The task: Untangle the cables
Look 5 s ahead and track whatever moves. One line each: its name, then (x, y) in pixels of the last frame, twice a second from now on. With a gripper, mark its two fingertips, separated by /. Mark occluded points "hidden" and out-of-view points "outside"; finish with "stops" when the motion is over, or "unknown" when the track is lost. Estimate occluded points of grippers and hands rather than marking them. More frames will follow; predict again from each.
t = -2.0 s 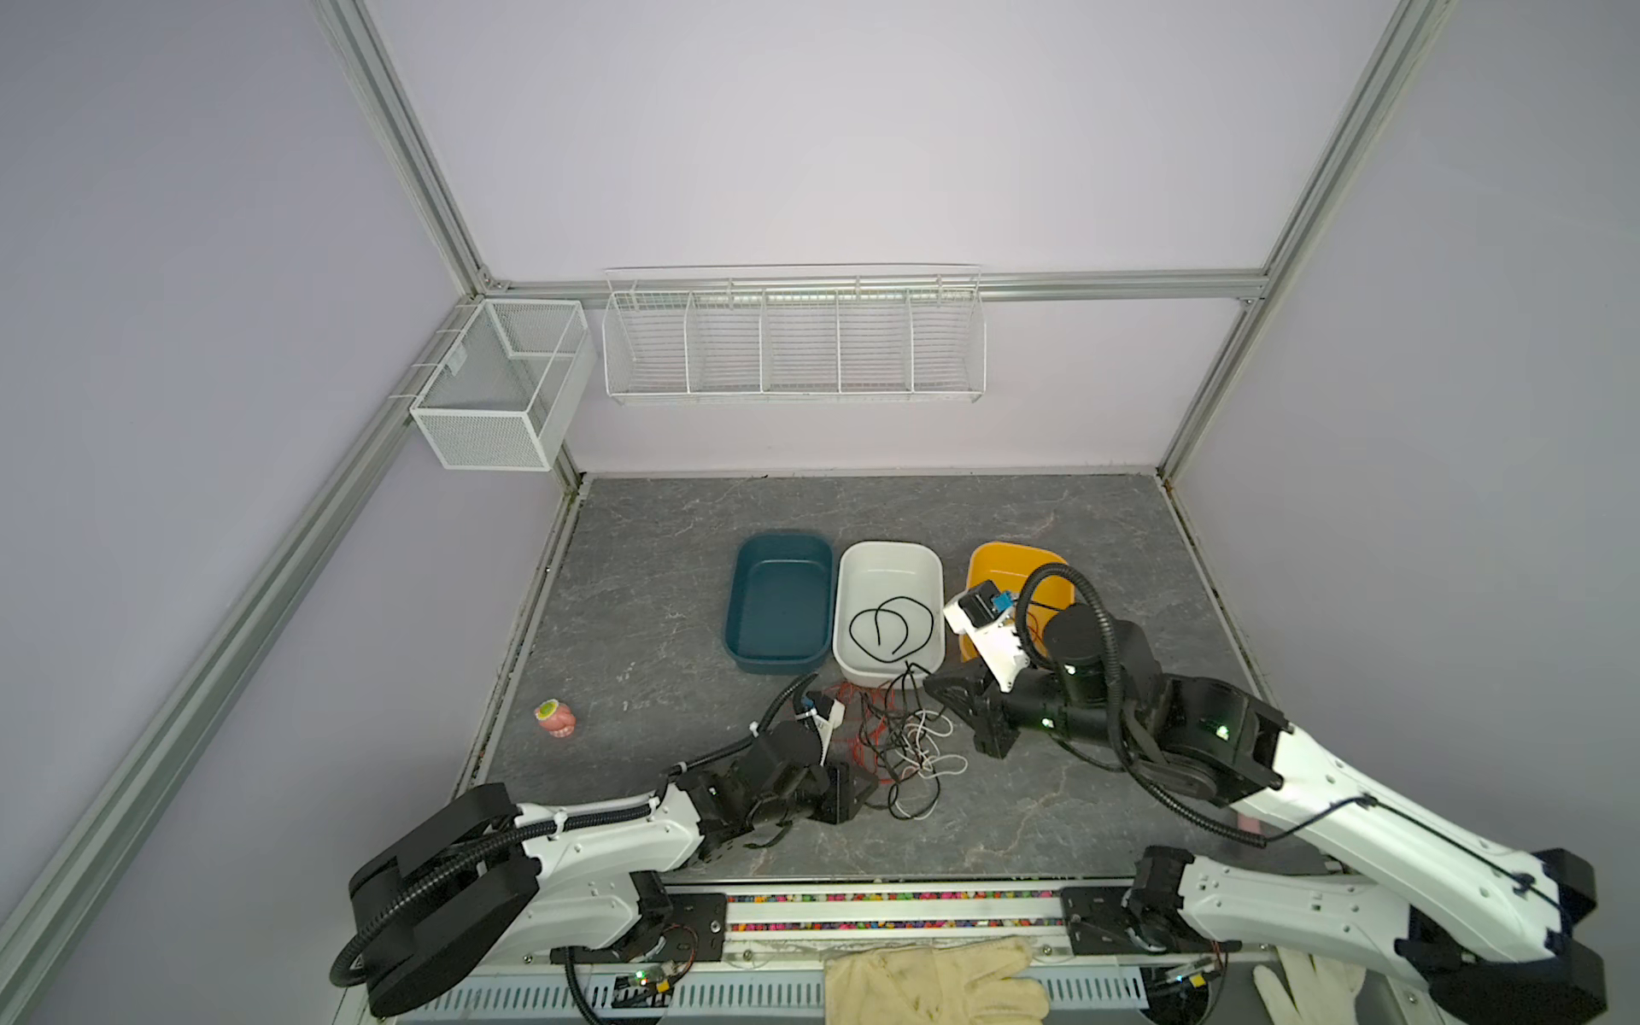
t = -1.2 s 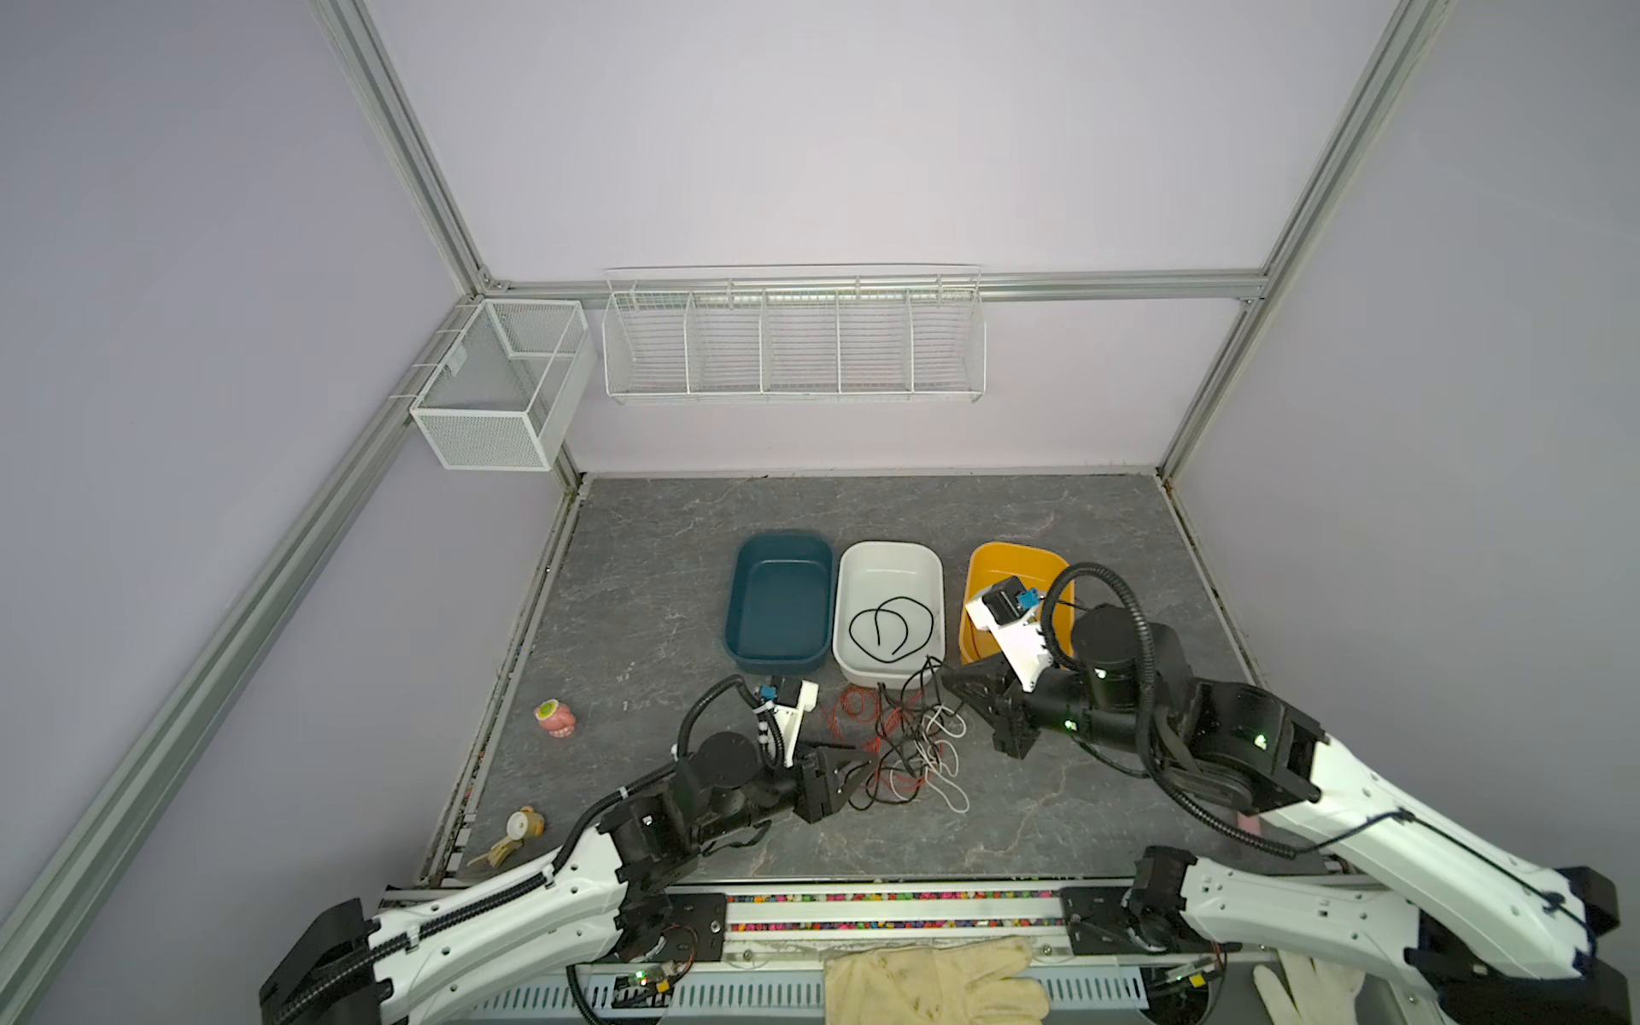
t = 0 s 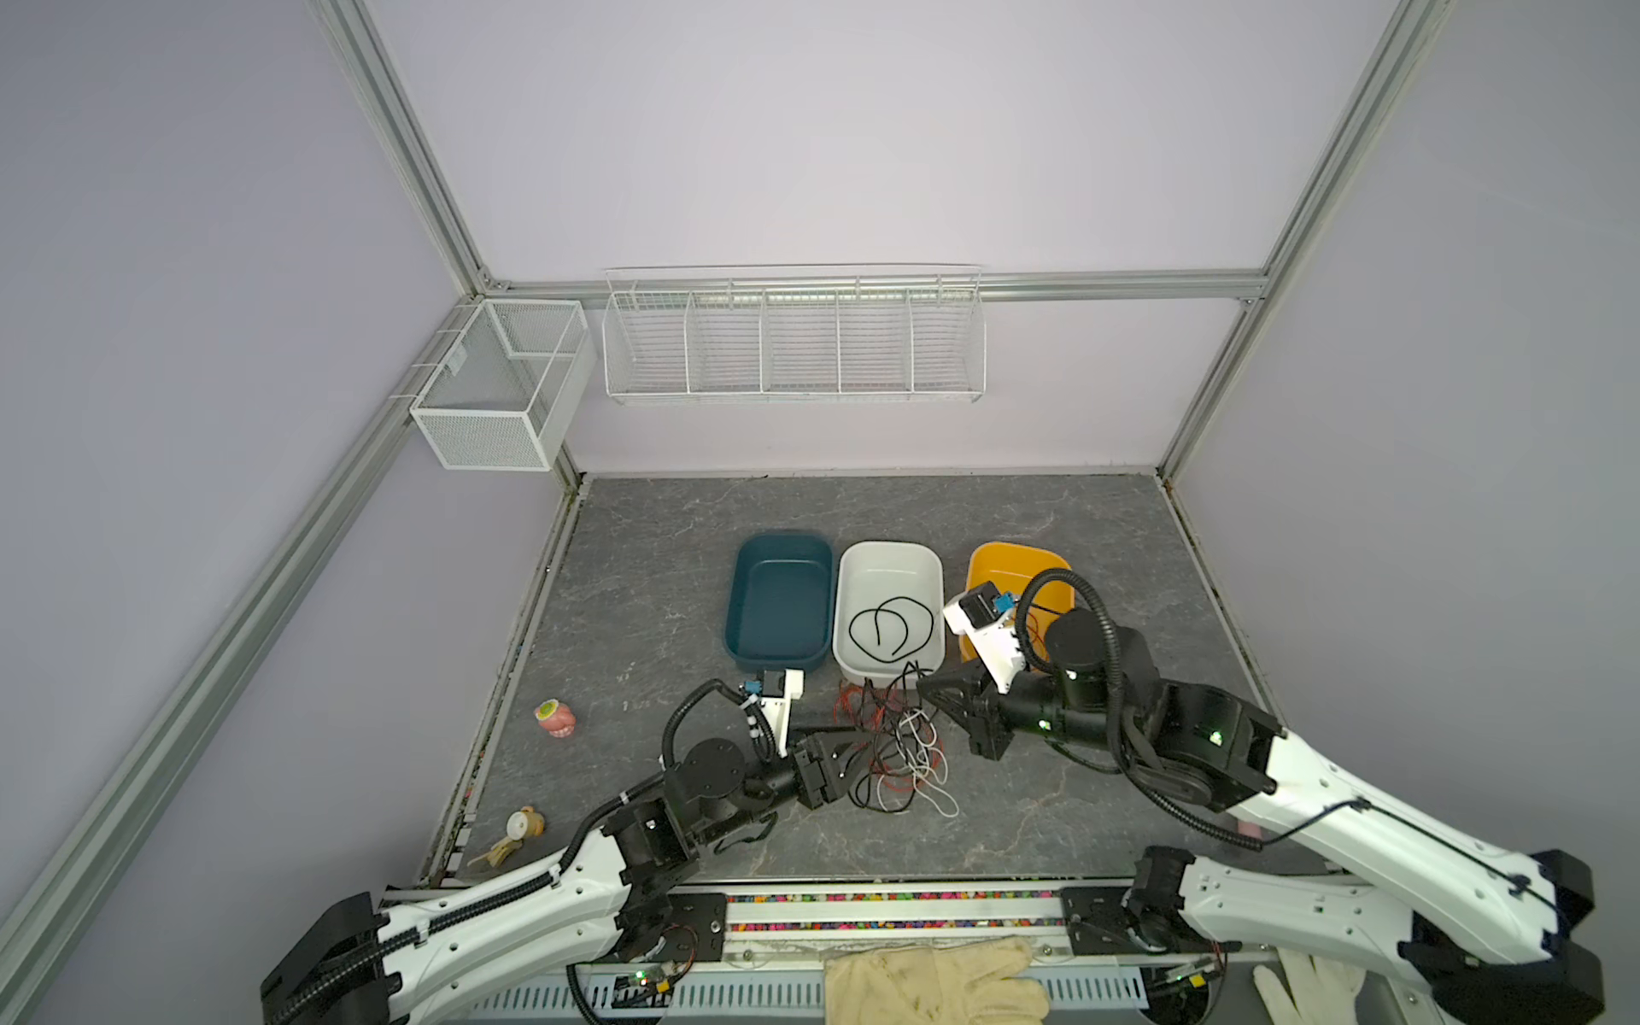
black cable: (892, 723) (887, 725) (887, 725) (902, 717) (920, 700) (943, 692) (928, 702) (856, 711) (838, 707) (847, 702) (855, 701)
black cable: (881, 769) (879, 769) (876, 771) (864, 776) (861, 776) (853, 774) (871, 771) (897, 795) stops
black cable: (887, 735) (881, 735) (881, 735) (879, 743) (881, 746) (881, 748) (889, 748) (854, 754) stops
red cable: (884, 738) (884, 738) (884, 741) (887, 741) (889, 741) (889, 741) (889, 743) (864, 741) stops
white cable: (920, 758) (915, 764) (910, 758) (920, 751) (946, 725) (981, 728) (974, 738) (884, 784) (848, 802) stops
left gripper: (858, 730)/(874, 753) (856, 741)/(864, 753) (851, 743)/(853, 751) (817, 764)/(817, 774) (799, 766)/(799, 774) (774, 761)/(774, 769) (766, 748)/(766, 756) (775, 721)/(775, 730) (791, 711)/(791, 722) (801, 711)/(801, 723) (810, 714)/(812, 728)
right gripper: (920, 682)/(920, 689) (912, 689)/(912, 697) (917, 682)/(917, 689) (997, 638)/(997, 646) (1053, 615)/(1053, 623) (1127, 610)/(1127, 618) (1110, 635)/(1110, 643) (991, 689)/(1005, 711) (892, 730)/(911, 753) (849, 754)/(863, 768) (858, 735)/(866, 745)

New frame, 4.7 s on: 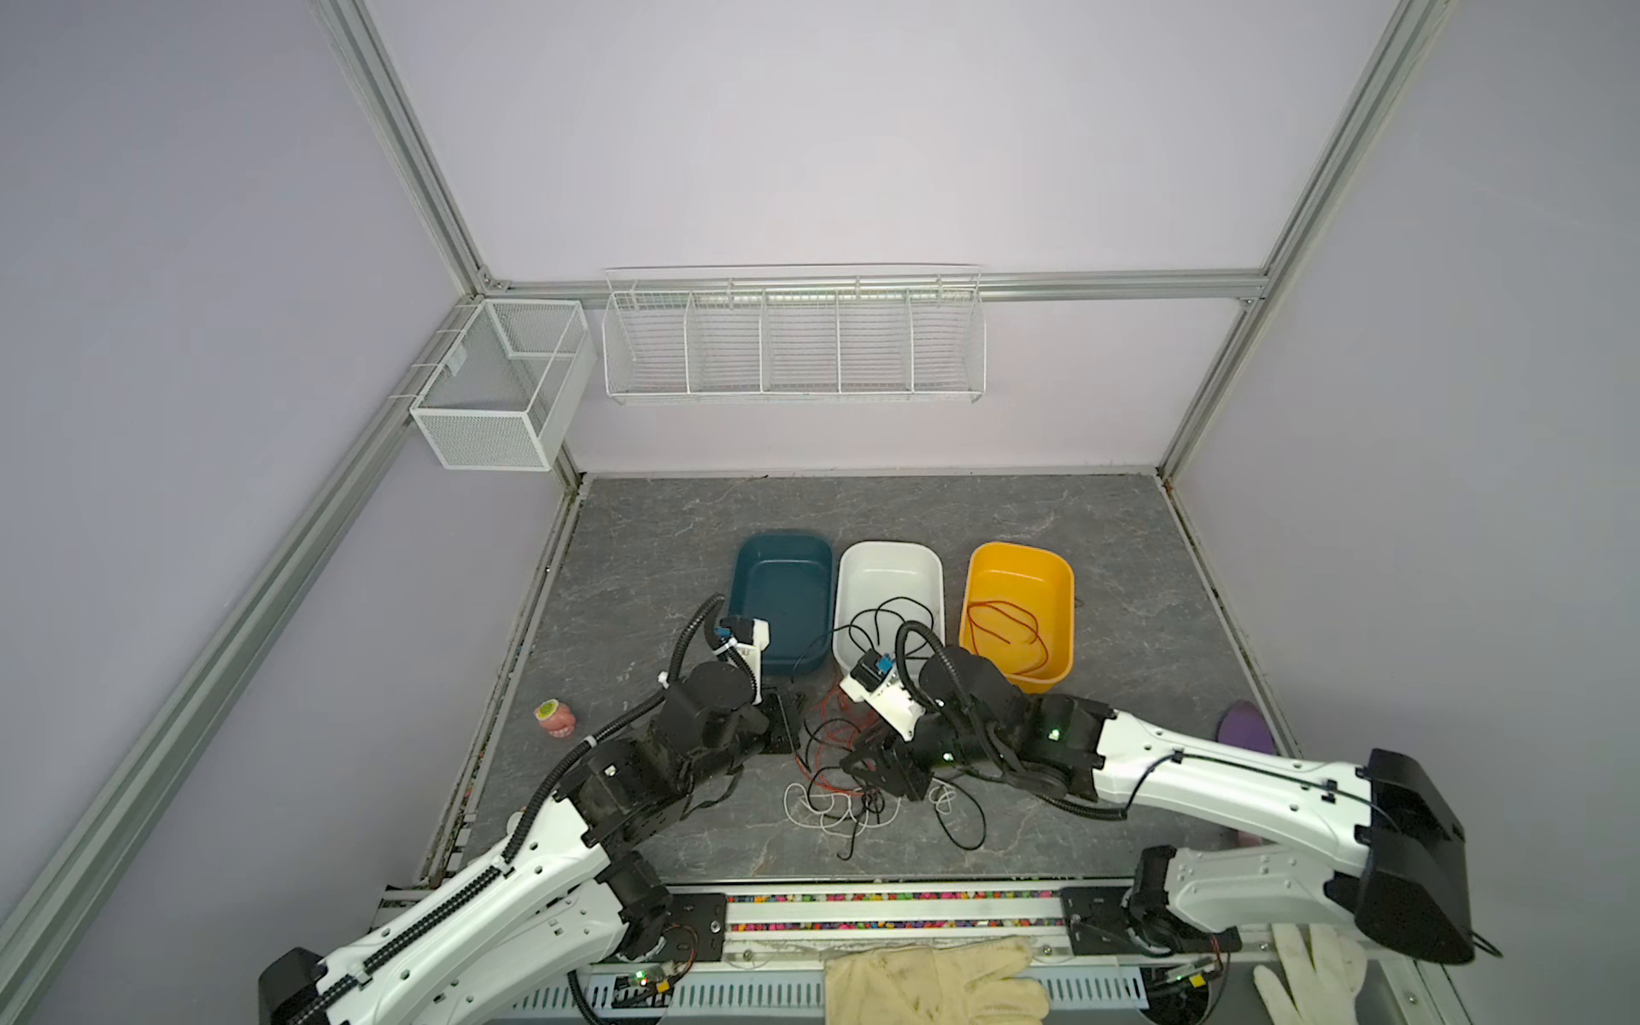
black cable: (848, 702) (860, 700) (872, 698) (885, 690) (890, 683) (892, 679) (893, 677) (894, 676) (896, 670) stops
black cable: (907, 805) (908, 795) (909, 785) (913, 776) (917, 773) (917, 769) (919, 767) (920, 766) (922, 762) (927, 752) (928, 742)
black cable: (846, 751) (852, 742) (858, 734) (867, 724) (872, 720) (874, 717) (874, 716) (874, 715) (873, 711) stops
red cable: (856, 733) (868, 732) (879, 731) (890, 730) stops
red cable: (851, 741) (860, 739) (870, 738) (880, 738) stops
white cable: (848, 805) (850, 807) (852, 809) (864, 807) (874, 804) (876, 802) (878, 802) (880, 802) (884, 801) stops
left gripper: (802, 710)/(802, 723) (816, 717)/(818, 732) (830, 725)/(834, 742) (861, 726)/(869, 745) (875, 728)/(883, 754) (884, 732)/(889, 757) (893, 741)/(895, 765) (893, 751)/(892, 771) (879, 763)/(876, 780) (865, 772)/(862, 788) (881, 762)/(875, 785)
right gripper: (843, 761)/(853, 771) (869, 718)/(875, 728) (894, 676)/(896, 684) (910, 646)/(910, 654) (909, 637)/(909, 645) (908, 632)/(908, 639) (908, 627)/(908, 635) (906, 624)/(906, 632) (916, 614)/(916, 622) stops

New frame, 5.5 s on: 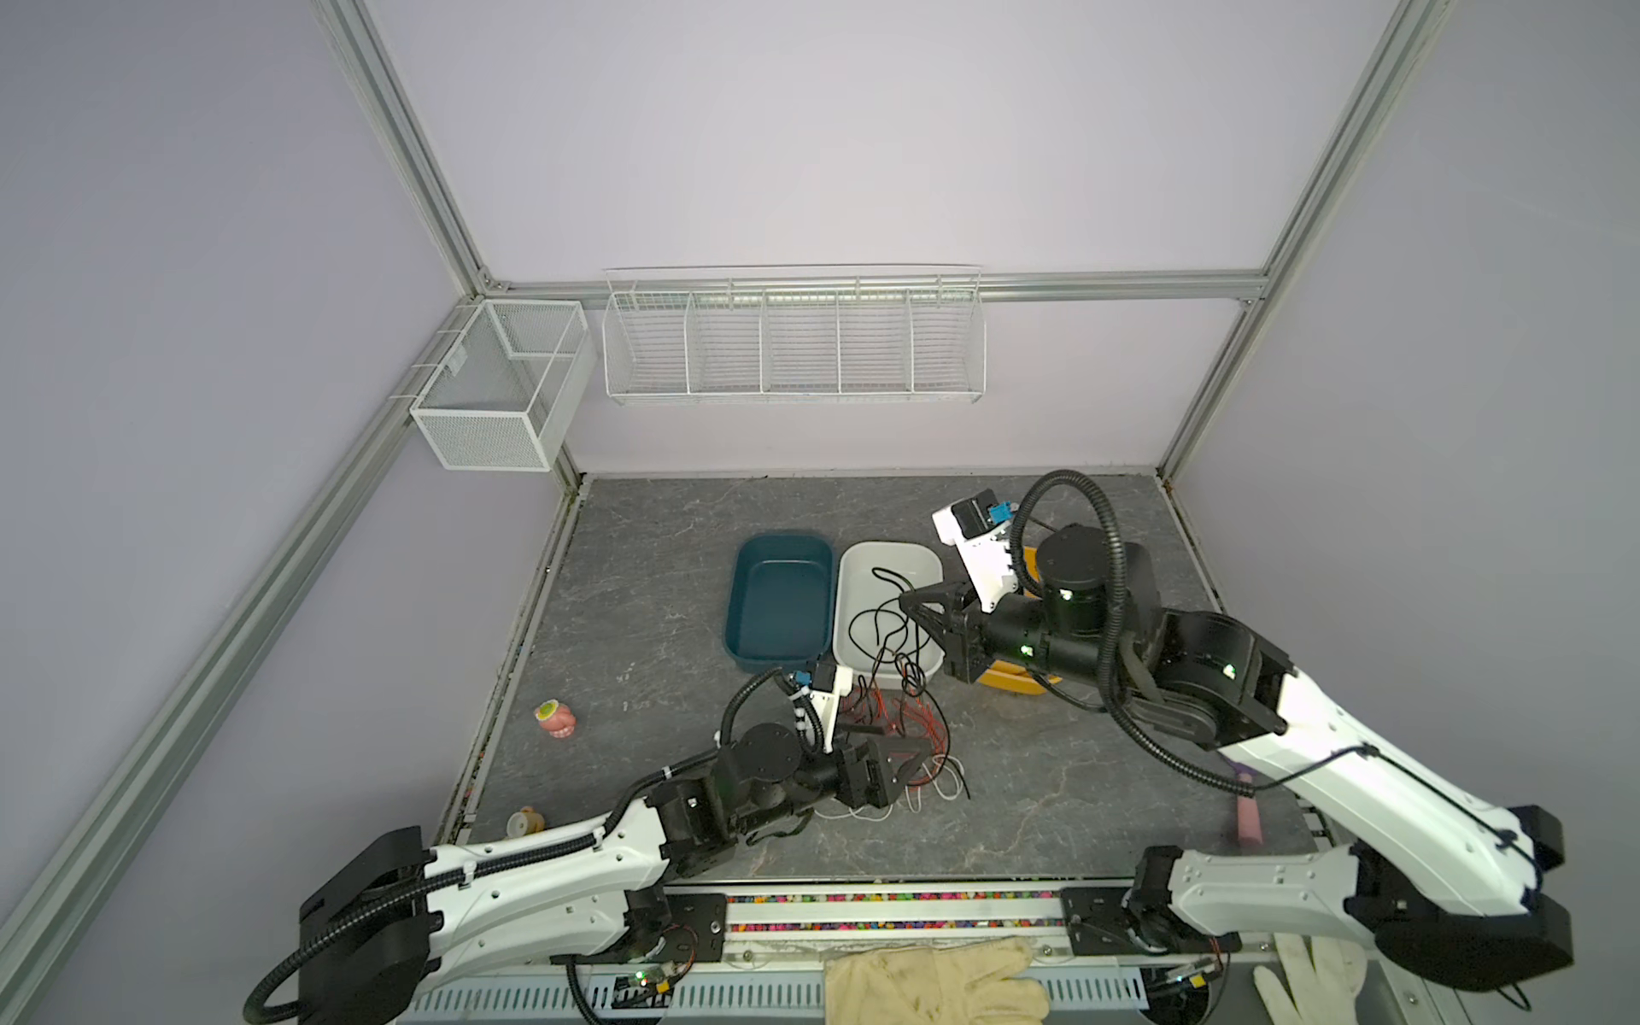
black cable: (899, 651) (897, 646) (897, 648) (899, 650) (908, 649) (911, 659) (918, 656) (947, 637) (1031, 595) (1073, 546) (1023, 584)
black cable: (922, 733) (920, 730) (920, 730) (922, 728) (929, 723) (936, 737) (939, 755) (944, 764) (950, 768) (979, 818) (966, 835)
red cable: (897, 730) (897, 730) (901, 730) (910, 732) (914, 728) (916, 734) (922, 740) (927, 747) (947, 754) (932, 754) (914, 750)
white cable: (889, 789) (892, 787) (894, 785) (894, 784) (892, 784) (900, 782) (907, 783) (921, 795) (937, 827) (926, 806) (898, 796)
left gripper: (920, 746)/(905, 782) (925, 748)/(920, 771) (927, 740)/(924, 761) (932, 726)/(931, 746) (944, 729)/(942, 750) (950, 742)/(947, 760) (945, 758)/(942, 774) (937, 758)/(935, 776) (921, 769)/(918, 785) (899, 761)/(896, 776) (876, 748)/(876, 764)
right gripper: (899, 597)/(899, 605) (889, 592)/(889, 600) (887, 596)/(887, 604) (883, 603)/(883, 611) (908, 603)/(908, 610) (908, 621)/(908, 628) (929, 622)/(929, 629) (977, 605)/(977, 613) (1081, 543)/(1081, 553) (1137, 502)/(1137, 512) (1065, 534)/(1065, 543)

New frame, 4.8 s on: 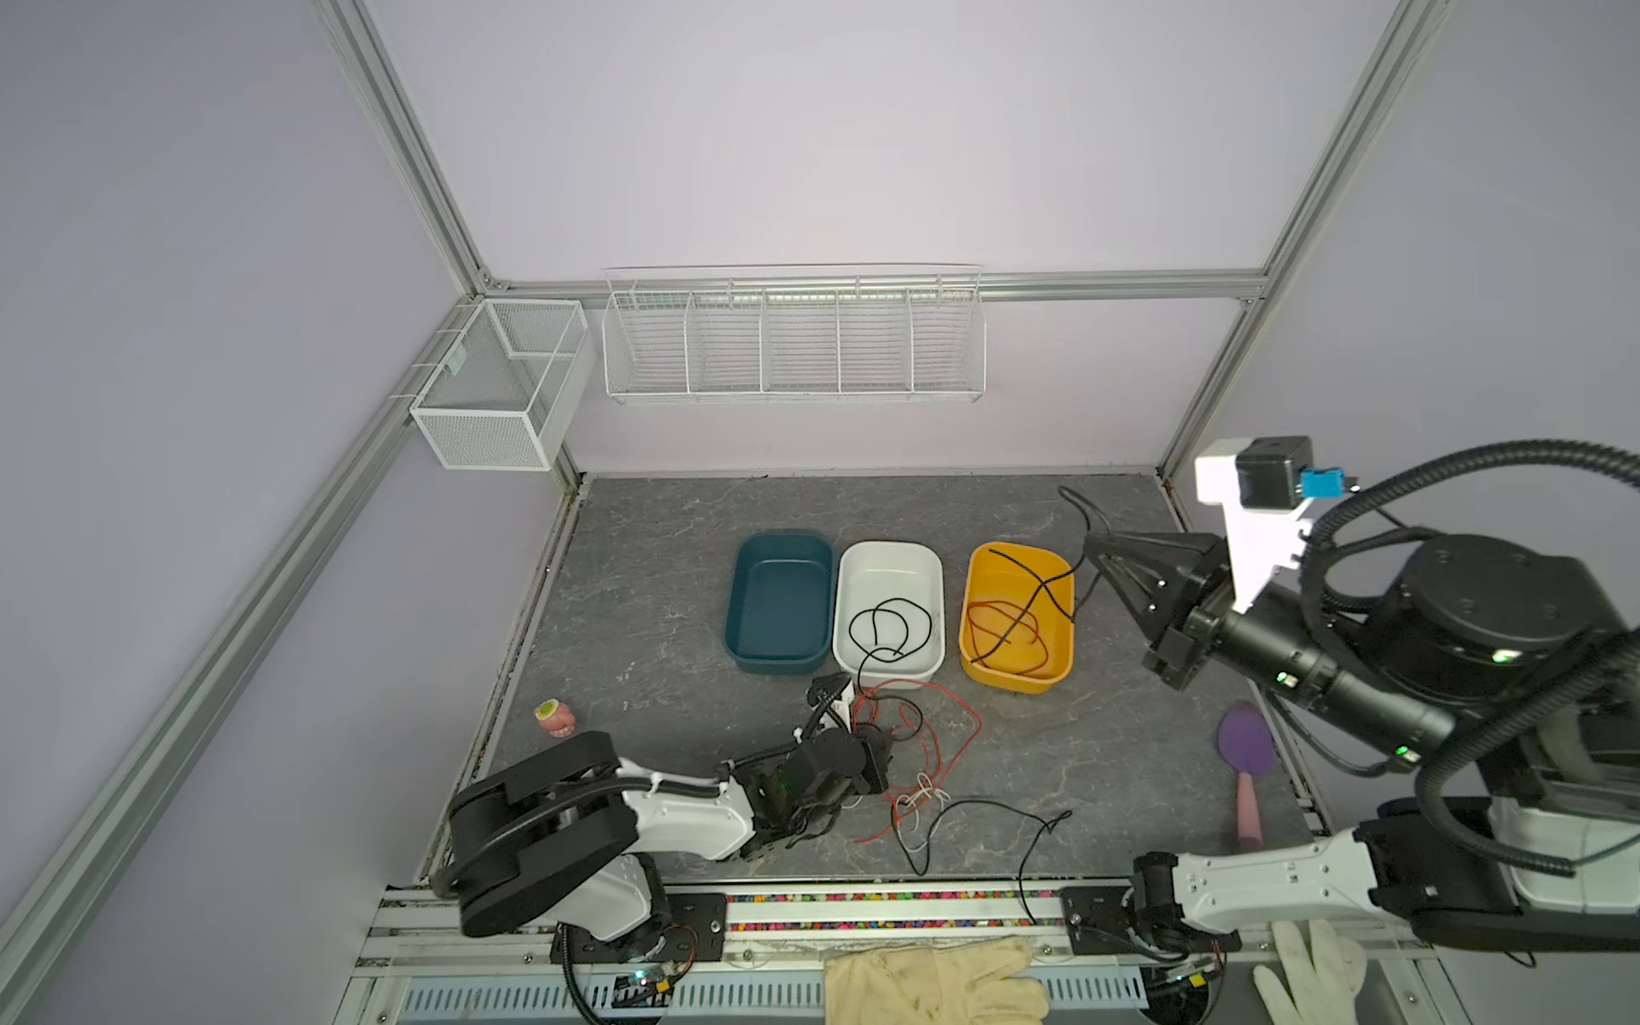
black cable: (1043, 579) (994, 592) (920, 592) (890, 604) (887, 613) stops
black cable: (976, 835) (951, 835) (936, 840) stops
red cable: (925, 751) (897, 748) (882, 748) (871, 746) (867, 746) (866, 746) (866, 746) (866, 746) (866, 746) (866, 744) (880, 712)
white cable: (912, 797) (876, 794) stops
left gripper: (887, 748)/(887, 764) (861, 748)/(861, 764) (837, 763)/(837, 779) (829, 768)/(829, 784) (824, 771)/(824, 786) (820, 774)/(820, 789) (820, 774)/(820, 789) (823, 774)/(823, 789) (829, 771)/(829, 786) (836, 766)/(836, 781) (844, 759)/(844, 774)
right gripper: (1086, 536)/(1086, 546) (1033, 530)/(1033, 538) (947, 528)/(947, 536) (893, 542)/(893, 550) (878, 564)/(878, 572) (874, 577)/(876, 587) (879, 566)/(879, 587) (874, 597)/(889, 623) (882, 684)/(902, 706) (893, 724)/(908, 740) (921, 678)/(924, 685)

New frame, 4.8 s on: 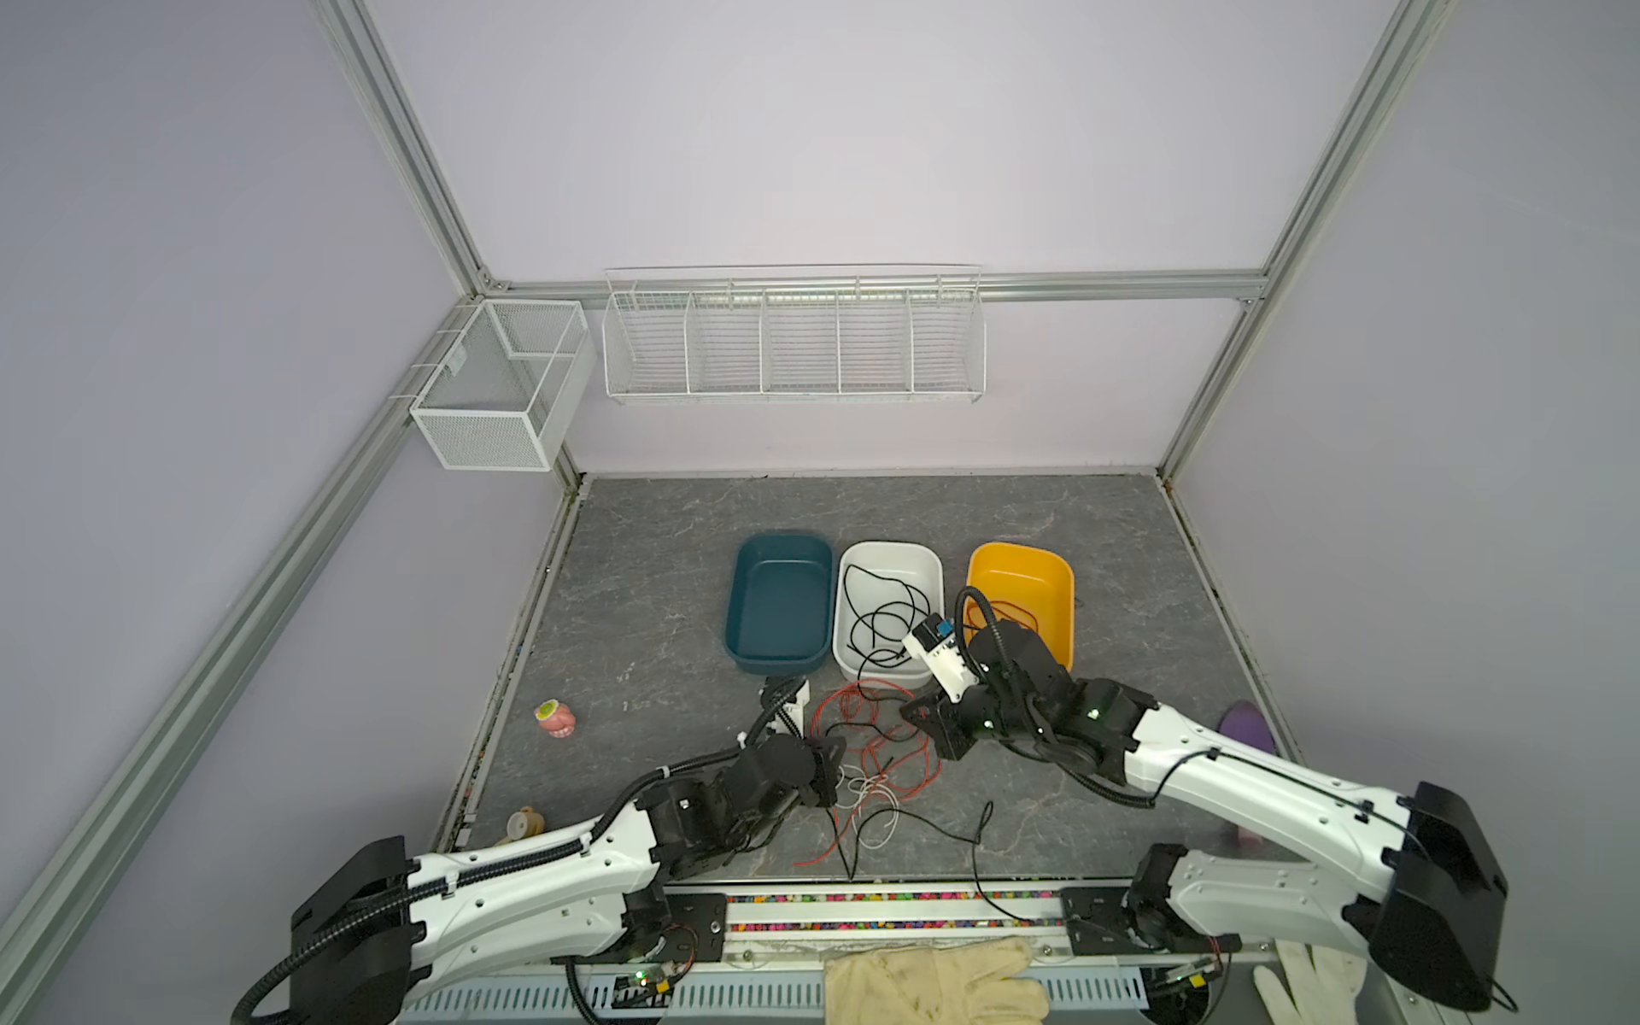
black cable: (925, 840) (925, 830) (939, 825) (954, 821) stops
red cable: (866, 741) (902, 669) (926, 651) (950, 633) (969, 633) (1005, 603) (1019, 591) (1028, 583) (1015, 599) (1009, 605) (1007, 610)
white cable: (864, 799) (869, 802) (879, 792) stops
left gripper: (840, 761)/(840, 776) (848, 756)/(848, 771) (865, 757)/(865, 773) (882, 758)/(882, 774) (889, 756)/(889, 771) (884, 757)/(884, 772) (870, 759)/(870, 775) stops
right gripper: (902, 707)/(905, 715) (951, 633)/(953, 641) (976, 615)/(977, 623) (1001, 597)/(1001, 605) (1015, 600)/(1015, 607) (1052, 573)/(1052, 581) (1054, 564)/(1054, 573) (1051, 556)/(1051, 566) (1029, 577)/(1029, 587) (1018, 590)/(1018, 601) (1014, 593)/(1013, 609)

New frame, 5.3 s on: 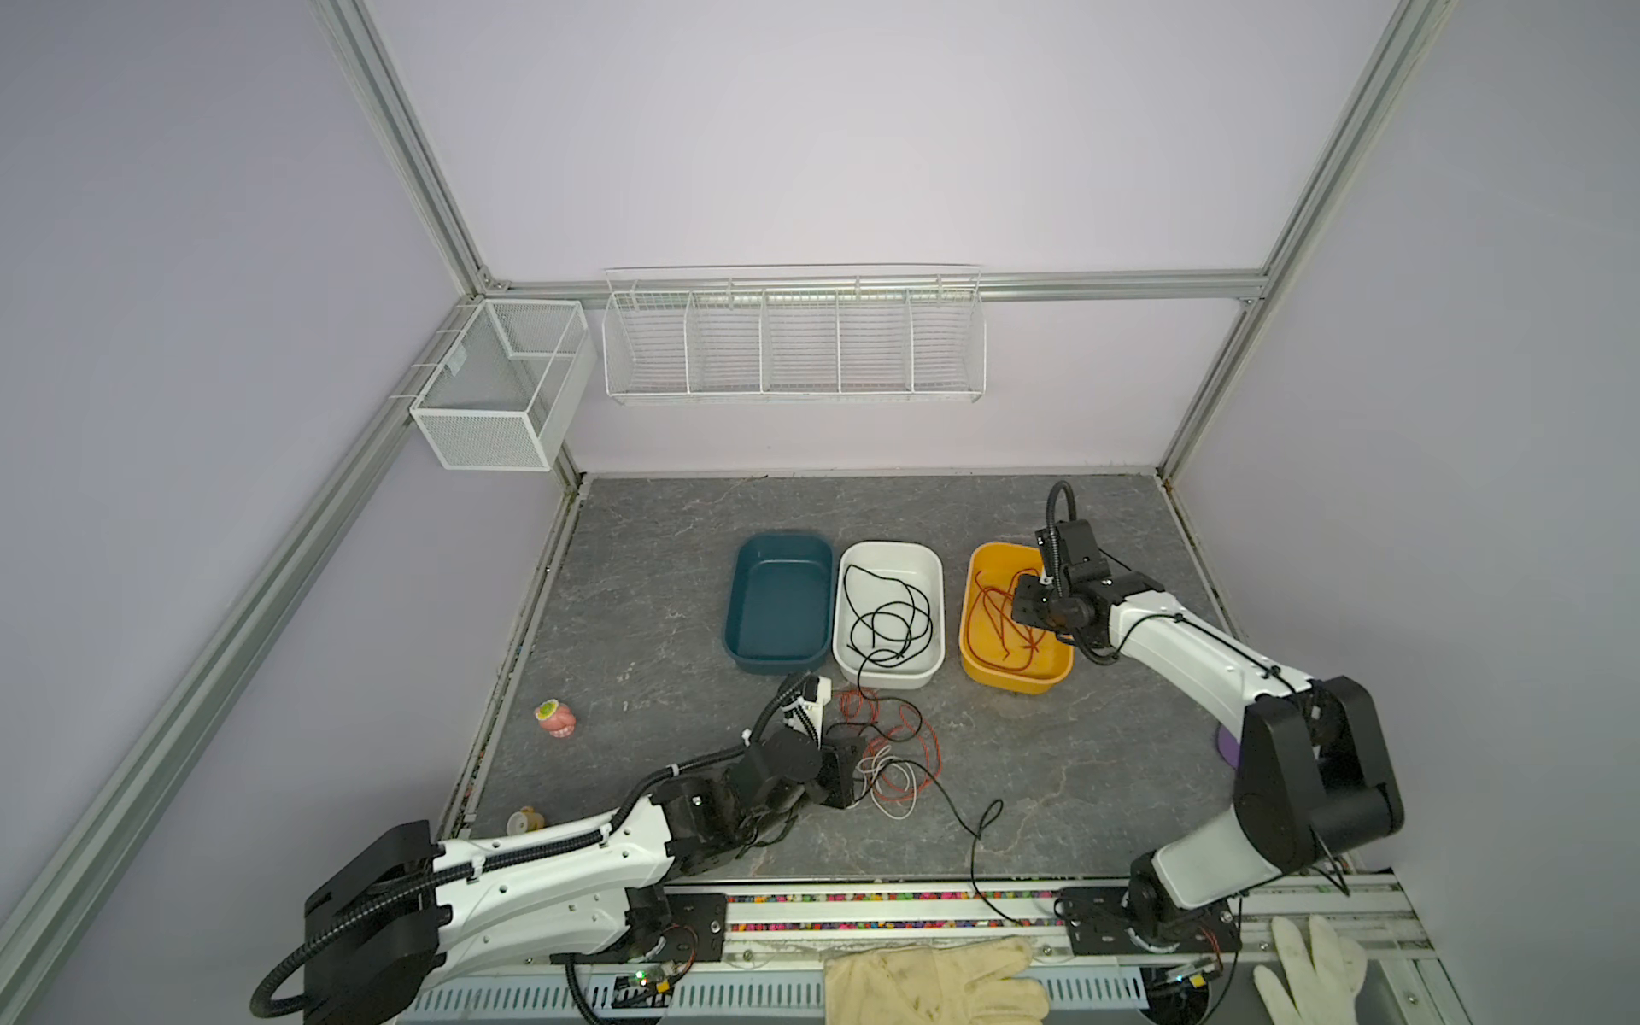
black cable: (953, 820) (953, 820) (953, 819) (947, 799) (913, 707) (884, 622) (874, 566) (883, 558) (892, 568) (899, 604) (899, 618)
white cable: (887, 784) (887, 784) (885, 784) (876, 781) (864, 780) stops
left gripper: (858, 761)/(858, 776) (858, 761)/(858, 776) (861, 760)/(861, 774) (861, 737)/(861, 749) (859, 653)/(859, 665) (857, 568)/(857, 578) (851, 474)/(851, 484) (876, 463)/(876, 473) (895, 476)/(895, 486) (895, 536)/(895, 547) (892, 569)/(892, 579)
right gripper: (1017, 587)/(1015, 612) (1030, 582)/(1025, 610) (1004, 601)/(999, 627) (986, 623)/(986, 654) (1008, 663)/(1023, 706) (1044, 699)/(1073, 757) (1138, 720)/(1171, 802) (1154, 739)/(1182, 823) (1164, 750)/(1189, 835) stops

